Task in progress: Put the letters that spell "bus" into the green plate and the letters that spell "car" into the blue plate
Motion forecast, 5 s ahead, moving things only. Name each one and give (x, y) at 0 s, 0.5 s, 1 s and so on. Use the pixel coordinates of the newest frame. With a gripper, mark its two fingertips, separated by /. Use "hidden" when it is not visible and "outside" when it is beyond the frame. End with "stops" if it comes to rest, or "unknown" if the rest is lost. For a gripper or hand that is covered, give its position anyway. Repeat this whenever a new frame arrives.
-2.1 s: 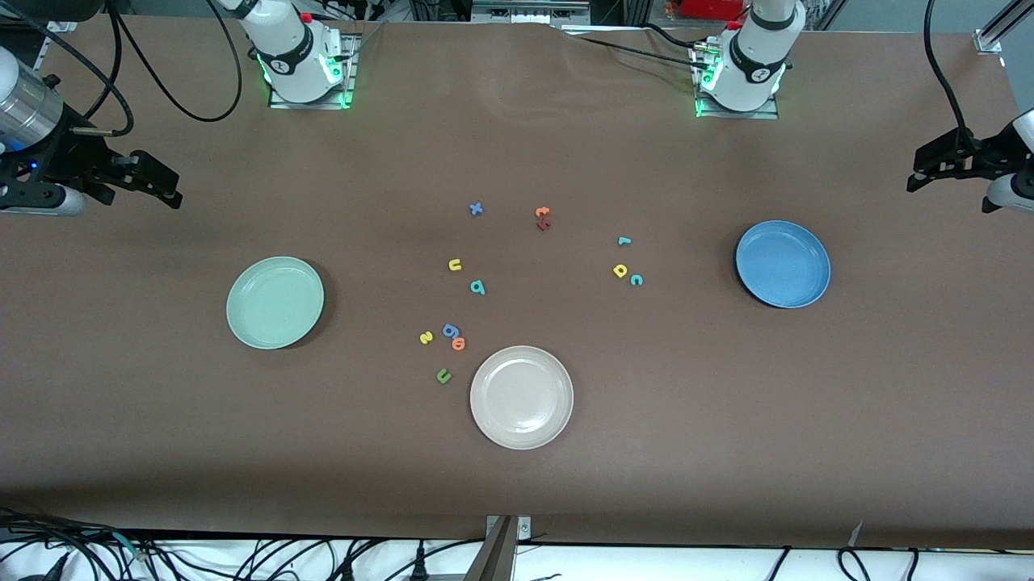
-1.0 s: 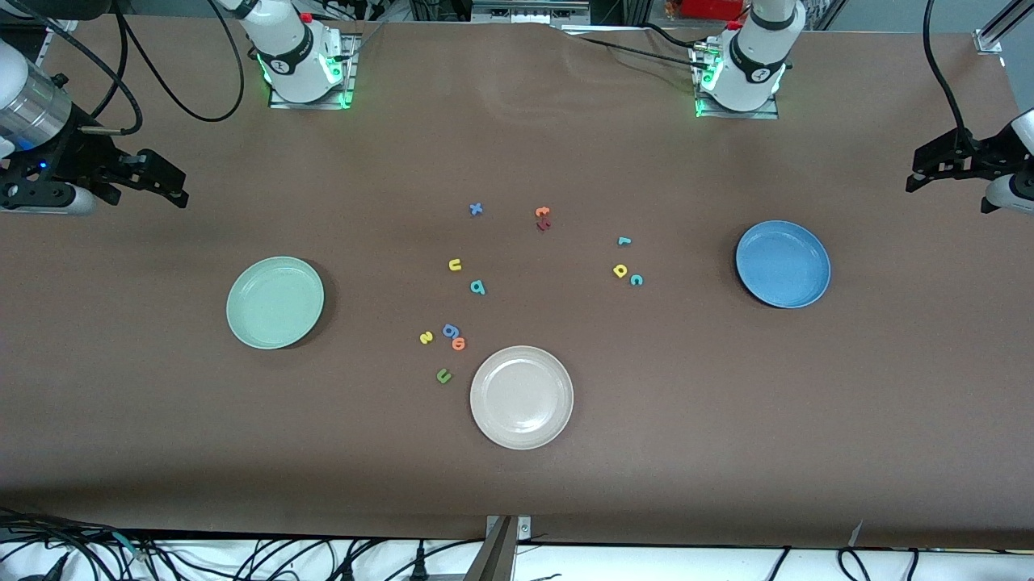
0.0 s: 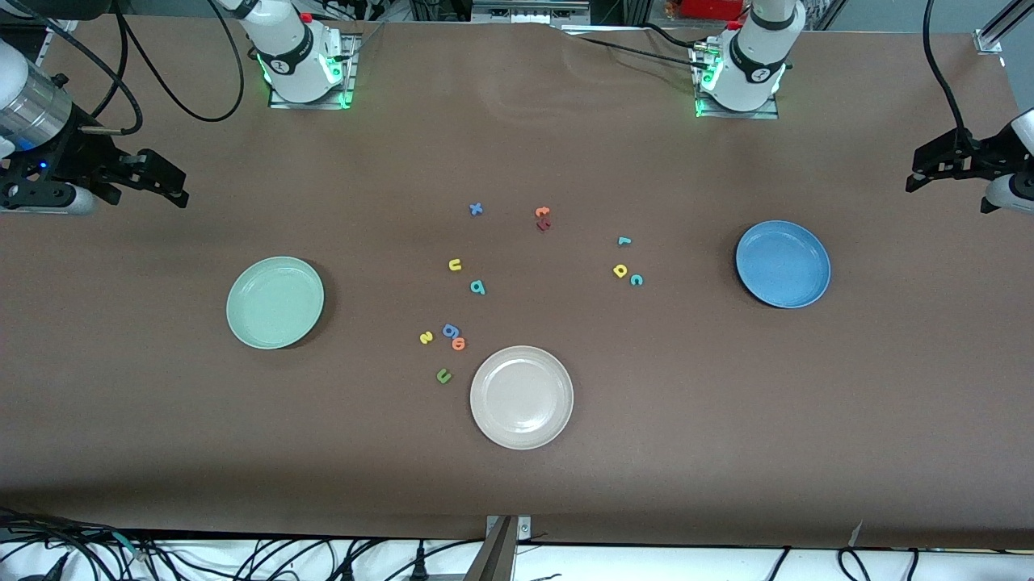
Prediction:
robot's left gripper: (911, 185)/(980, 204) (911, 185)/(980, 204) (911, 185)/(980, 204) (911, 185)/(980, 204) (911, 185)/(980, 204) (911, 185)/(980, 204) (910, 185)/(979, 204) (911, 185)/(980, 204) (912, 185)/(982, 204) (903, 196)/(968, 214) (868, 238)/(921, 251)
robot's right gripper: (121, 200)/(183, 203) (121, 200)/(183, 203) (122, 200)/(184, 203) (122, 199)/(184, 202) (122, 199)/(184, 202) (122, 199)/(184, 202) (159, 185)/(219, 184) (257, 191)/(315, 190) (376, 243)/(424, 249) (438, 277)/(473, 283) (455, 289)/(484, 293)

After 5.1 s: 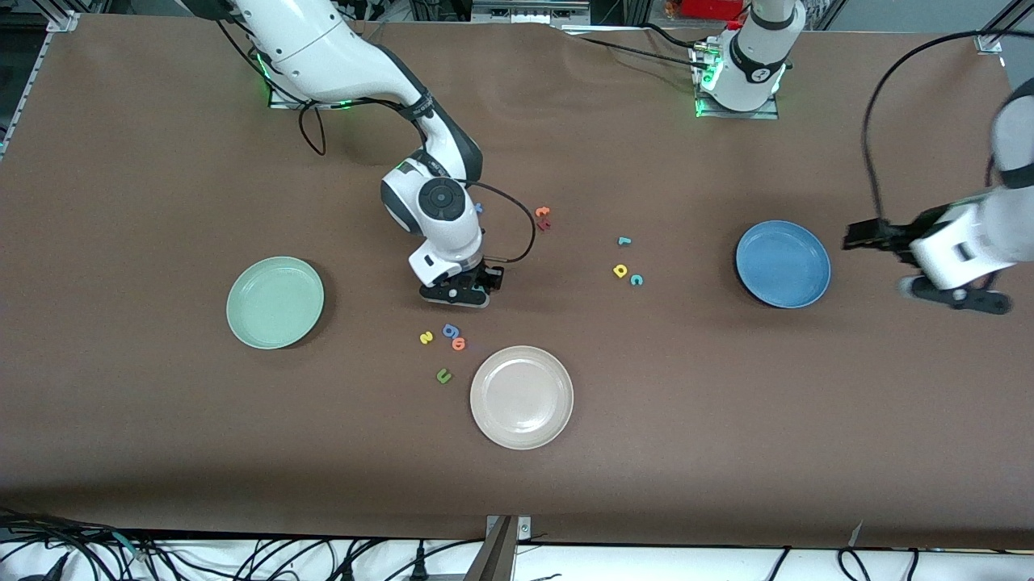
robot's left gripper: (848, 242)/(901, 254) (715, 255)/(764, 261) (654, 272)/(698, 273) (616, 273)/(653, 272) (629, 280)/(657, 278) (630, 280)/(654, 277) (626, 278)/(650, 276) (625, 279)/(648, 277) (626, 280)/(650, 278) (632, 281)/(647, 280) (645, 286)/(656, 286)
robot's right gripper: (458, 287)/(486, 291) (473, 287)/(485, 288) (434, 288)/(447, 290) (301, 285)/(315, 286) (261, 272)/(282, 275) (275, 269)/(323, 275) (347, 299)/(385, 310) (393, 323)/(417, 347) (412, 319)/(435, 340) (422, 330)/(428, 336) (384, 326)/(392, 332)

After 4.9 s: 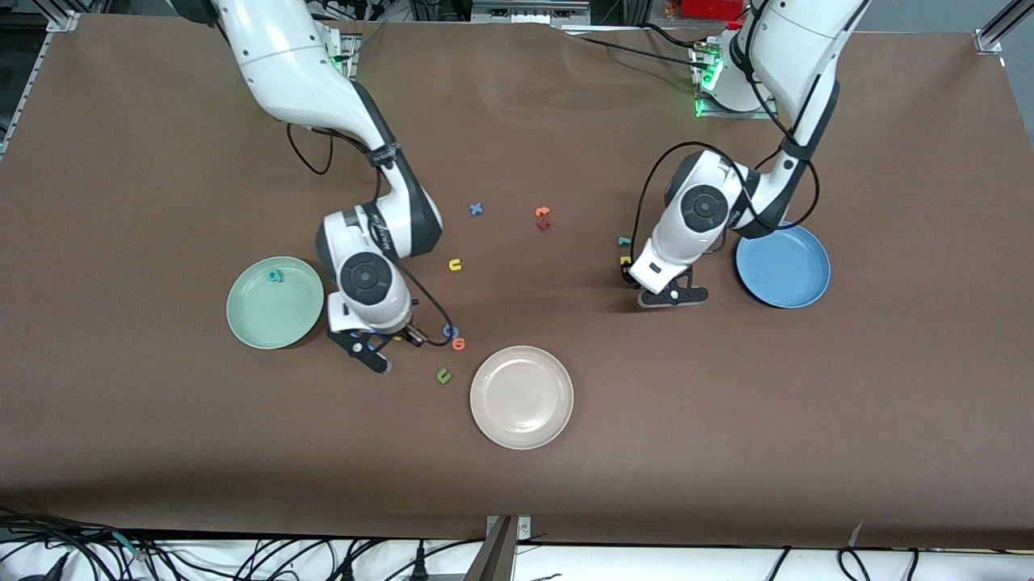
robot's left gripper: (637, 283)/(648, 283) (723, 289)/(736, 291) (781, 278)/(793, 281) (784, 276)/(795, 278) (776, 276)/(797, 281) (742, 271)/(776, 276) (660, 261)/(694, 261) (627, 268)/(658, 265) (620, 267)/(651, 263) (607, 259)/(638, 256) (609, 260)/(637, 257)
robot's right gripper: (398, 328)/(405, 334) (298, 314)/(307, 319) (280, 297)/(303, 307) (318, 285)/(361, 300) (412, 272)/(448, 292) (440, 269)/(462, 284) (444, 264)/(464, 277) (448, 266)/(461, 274) (448, 264)/(459, 271) (372, 271)/(384, 277) (270, 291)/(284, 295)

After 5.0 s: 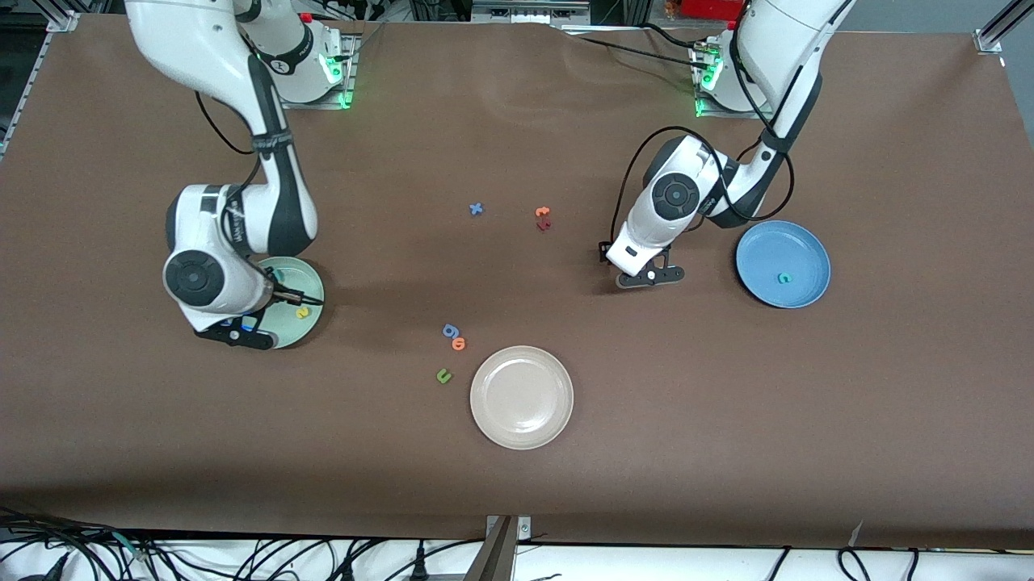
robot's left gripper: (609, 260)/(637, 257) (611, 260)/(636, 257) (620, 261)/(631, 260) (633, 269)/(644, 268) (708, 278)/(720, 279) (783, 278)/(795, 281) (766, 268)/(777, 270) (757, 265)/(779, 270) (694, 257)/(727, 260) (626, 235)/(659, 232) (628, 244)/(655, 228)
robot's right gripper: (270, 291)/(284, 295) (258, 290)/(292, 297) (220, 251)/(273, 259) (124, 200)/(187, 202) (116, 201)/(181, 199) (77, 202)/(142, 204) (80, 198)/(145, 199) stops

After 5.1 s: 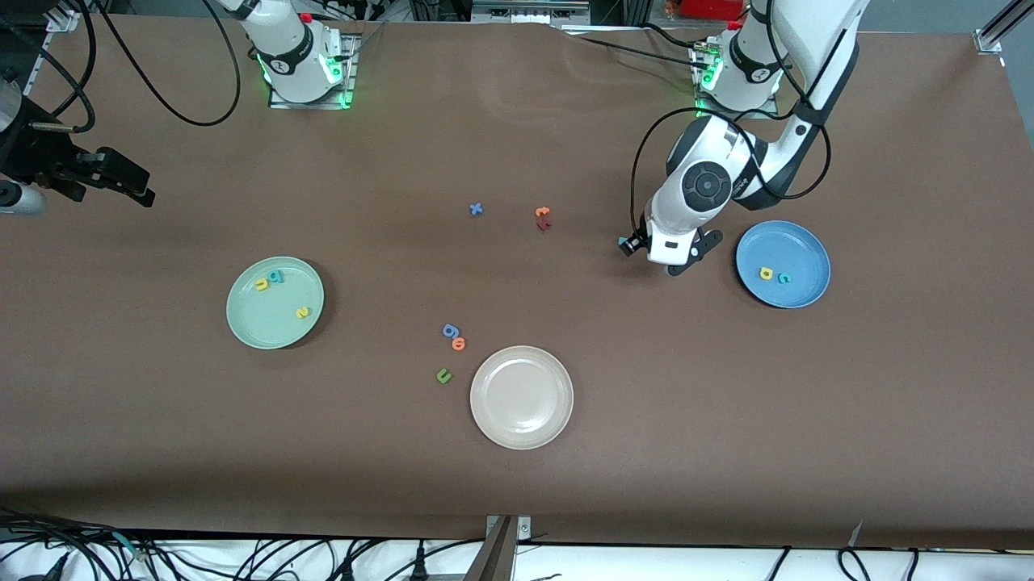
robot's left gripper: (629, 246)/(653, 227) (628, 260)/(642, 233) (616, 255)/(628, 227) (614, 250)/(626, 223) (615, 248)/(626, 222) (617, 244)/(623, 232) (619, 242)/(622, 235) (621, 243)/(624, 236) (647, 241)/(652, 235) (698, 245)/(705, 241) (758, 252)/(766, 251)

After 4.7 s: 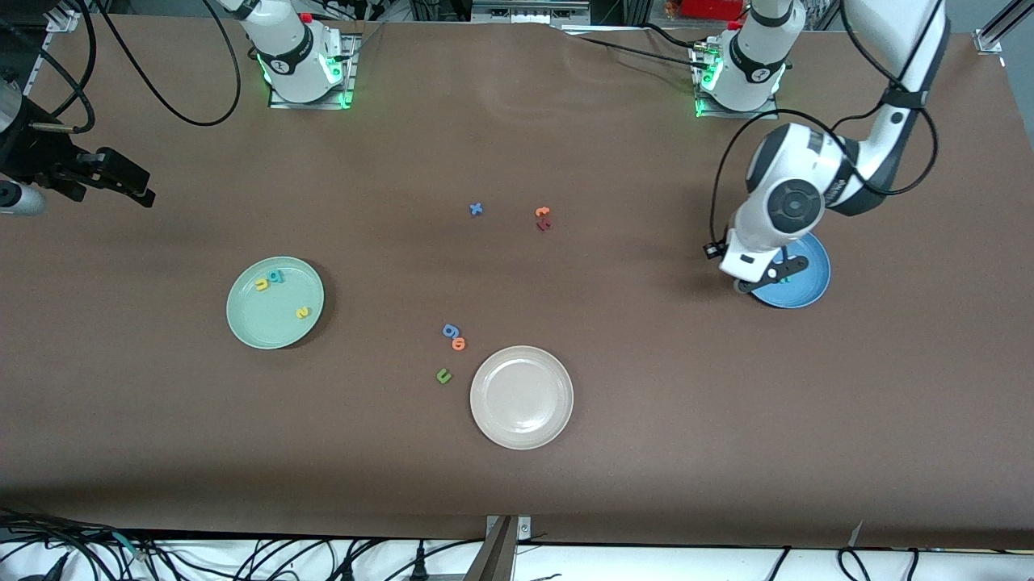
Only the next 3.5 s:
robot's left gripper: (721, 248)/(729, 244) (779, 254)/(788, 255) (800, 256)/(808, 258) (787, 258)/(809, 262) (839, 246)/(890, 251) (892, 228)/(956, 233) (934, 201)/(1012, 206) (934, 184)/(1010, 190)

